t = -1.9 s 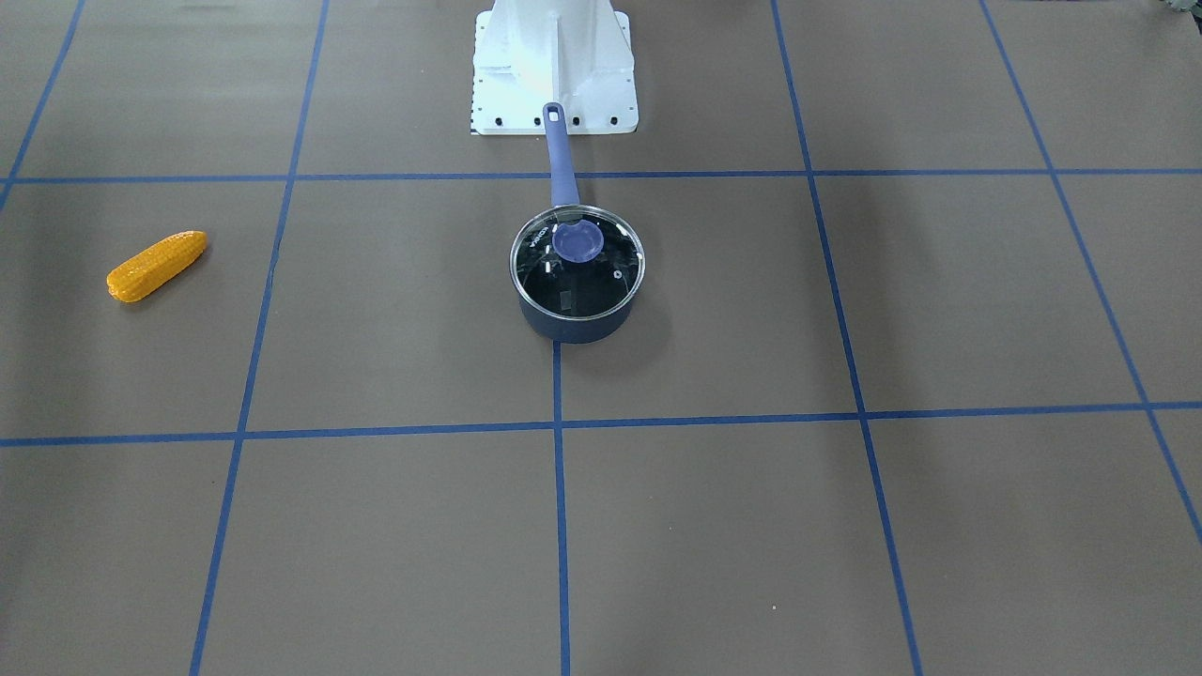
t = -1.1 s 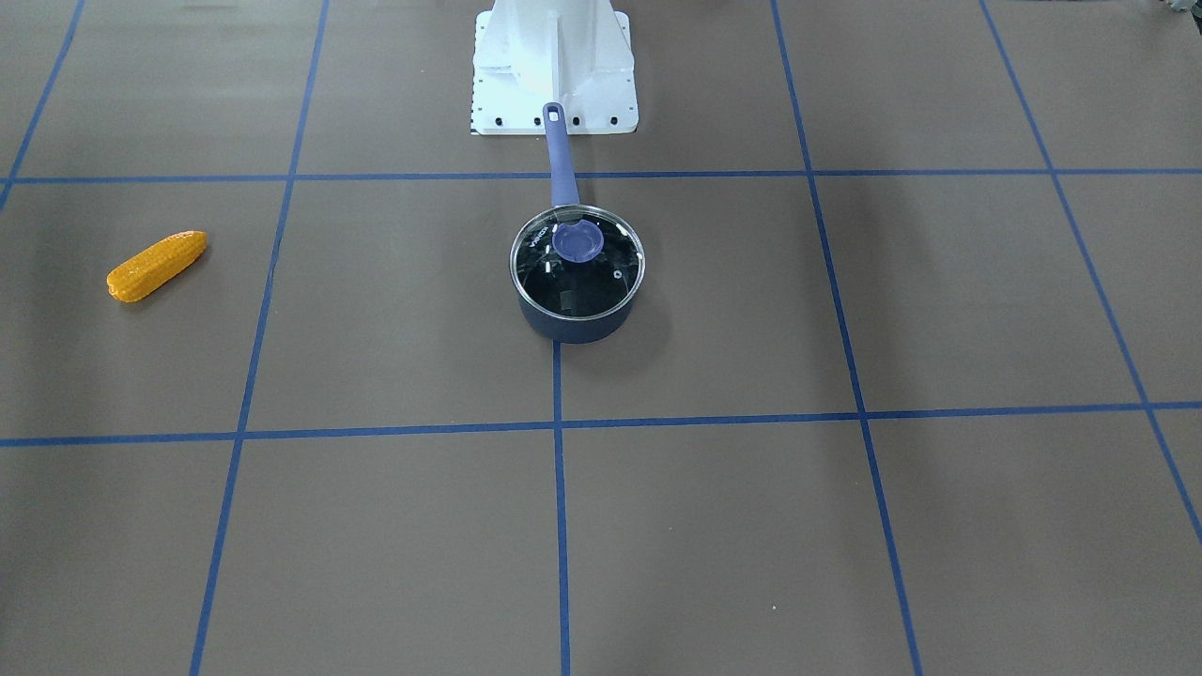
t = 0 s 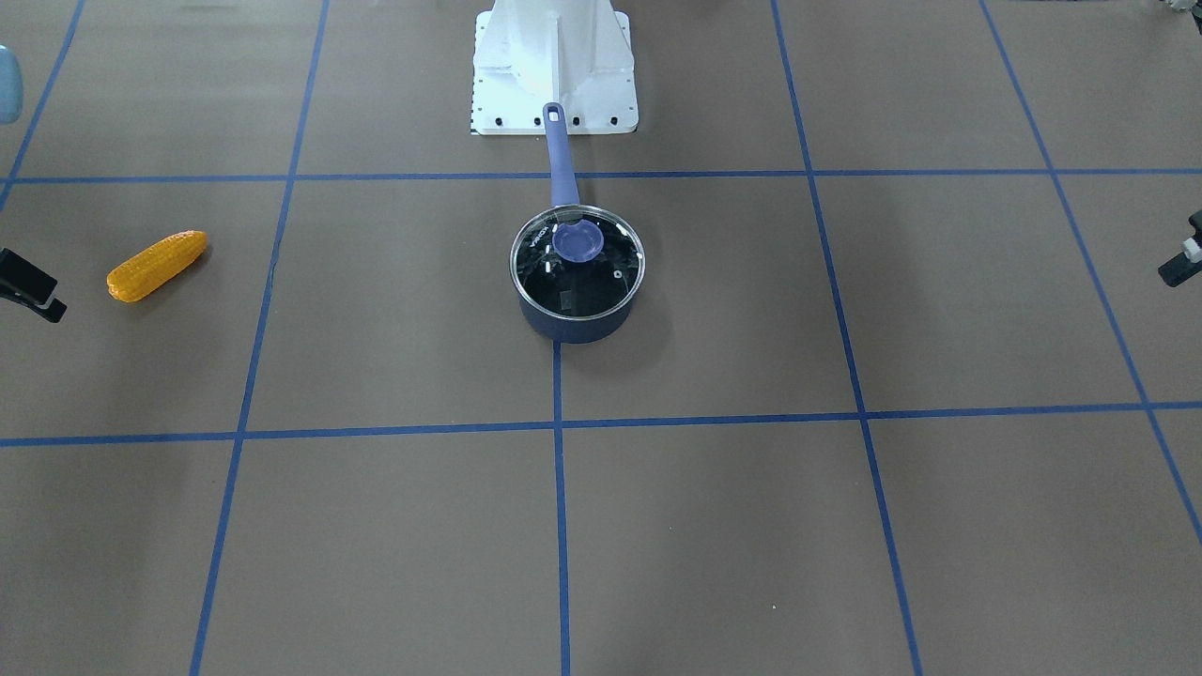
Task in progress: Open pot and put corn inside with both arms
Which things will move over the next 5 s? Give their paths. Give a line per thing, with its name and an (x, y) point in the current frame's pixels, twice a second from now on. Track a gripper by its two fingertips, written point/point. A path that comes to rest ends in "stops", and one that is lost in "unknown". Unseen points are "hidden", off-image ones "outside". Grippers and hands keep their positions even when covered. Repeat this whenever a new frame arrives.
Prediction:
yellow corn cob: (156, 265) (156, 265) (156, 265) (156, 265) (152, 263) (149, 261) (152, 266) (160, 268) (158, 277) (154, 287) (159, 306)
robot's left gripper: outside/(1167, 280) (1115, 320)/(1042, 295) (1000, 318)/(926, 300) (907, 314)/(830, 302) (828, 308)/(751, 299) (799, 304)/(722, 294) (790, 302)/(712, 291) (786, 301)/(708, 289) (776, 299)/(698, 286) (736, 297)/(659, 284) (677, 274)/(603, 262)
robot's right gripper: (59, 316)/outside (119, 296)/(54, 285) (149, 278)/(85, 265) (167, 260)/(106, 248) (175, 264)/(114, 251) (180, 269)/(121, 256) (178, 270)/(130, 260) (186, 278)/(144, 270) (186, 281)/(159, 276) (177, 296)/(151, 291) (196, 327)/(168, 320)

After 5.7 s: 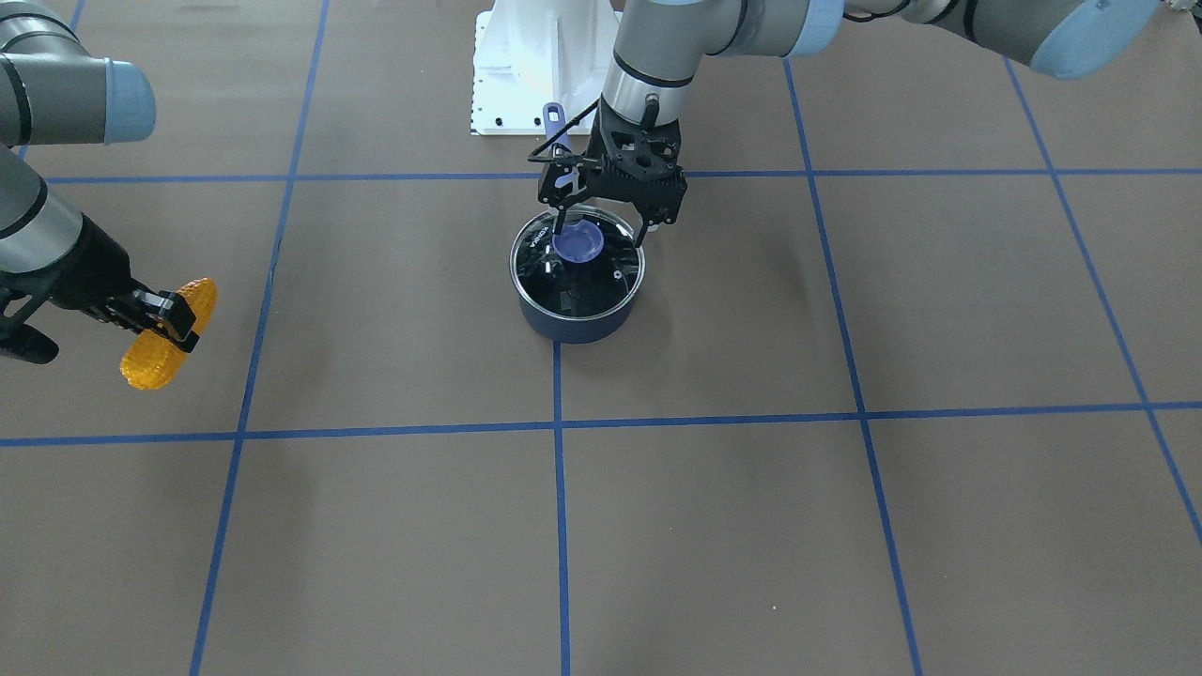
yellow corn cob: (167, 334) (165, 336) (163, 338) (162, 340) (162, 341) (162, 341) (167, 343) (182, 344) (219, 340) (314, 320) (406, 301)
glass lid with blue knob: (577, 261) (577, 261) (577, 261) (577, 261) (578, 262) (580, 262) (586, 262) (599, 260) (635, 262) (727, 274) (815, 286)
robot's left gripper: (625, 237)/(554, 226) (612, 226)/(542, 216) (614, 236)/(544, 226) (613, 247)/(545, 236) (615, 254)/(548, 243) (613, 258)/(551, 248) (608, 259)/(556, 251) (608, 258)/(559, 249) (659, 252)/(609, 239) (744, 262)/(695, 247) (843, 286)/(795, 268)
robot's right gripper: (191, 348)/(161, 342) (188, 351)/(157, 344) (188, 351)/(157, 344) (188, 351)/(157, 344) (188, 351)/(157, 345) (188, 352)/(157, 346) (189, 353)/(158, 347) (195, 355)/(164, 349) (234, 356)/(202, 347) (319, 342)/(287, 331) (427, 314)/(397, 302)

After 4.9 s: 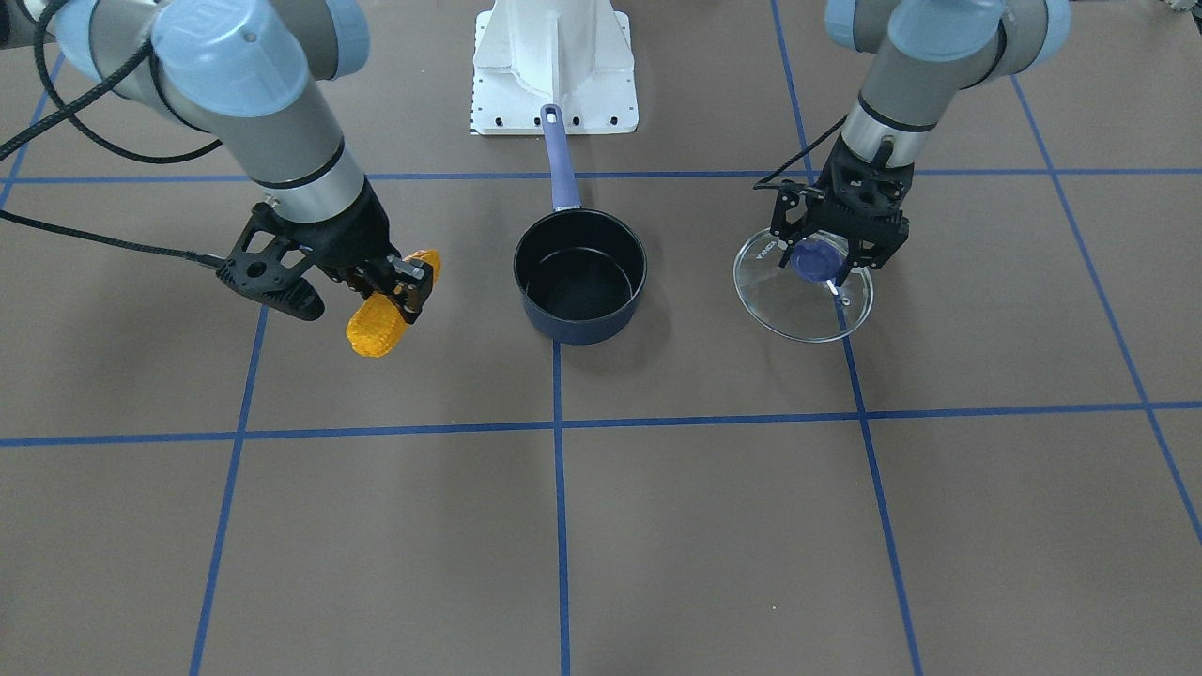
yellow corn cob: (393, 304) (476, 285) (550, 267) (563, 256) (563, 258) (563, 265) (567, 274) stops
glass lid with blue knob: (804, 284) (870, 296) (930, 305) (946, 298) (954, 292) (960, 291) (963, 294) (965, 300) (964, 309) stops
robot's left gripper: (828, 281)/(780, 264) (909, 313)/(862, 294) (967, 308)/(922, 288) (985, 299)/(941, 279) (992, 292)/(948, 272) (996, 287)/(953, 268) (1000, 291)/(957, 273) (997, 303)/(954, 286) (996, 310)/(953, 292) (994, 321)/(952, 303) (994, 320)/(941, 296)
robot's right gripper: (410, 320)/(380, 308) (512, 301)/(482, 288) (570, 277)/(541, 266) (578, 260)/(551, 250) (576, 270)/(550, 260) (581, 279)/(549, 268) (588, 297)/(524, 276) (580, 312)/(512, 291) stops

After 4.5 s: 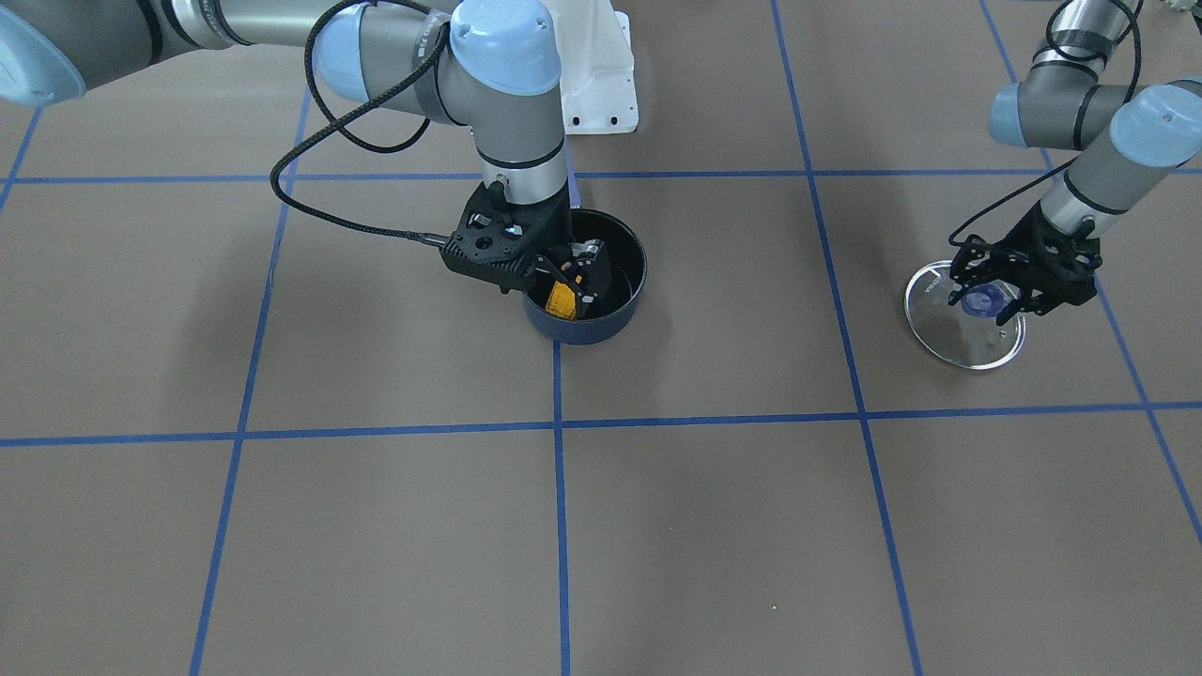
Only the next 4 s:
robot's left gripper: (994, 321)/(952, 303) (994, 320)/(940, 295) (1018, 317)/(959, 286) (1069, 312)/(1008, 279) (1163, 319)/(1093, 282) outside outside outside outside
robot's right gripper: (579, 313)/(510, 293) (578, 313)/(509, 293) (569, 318)/(499, 297) (493, 332)/(420, 314) (312, 350)/(231, 342) (43, 351)/outside outside outside outside

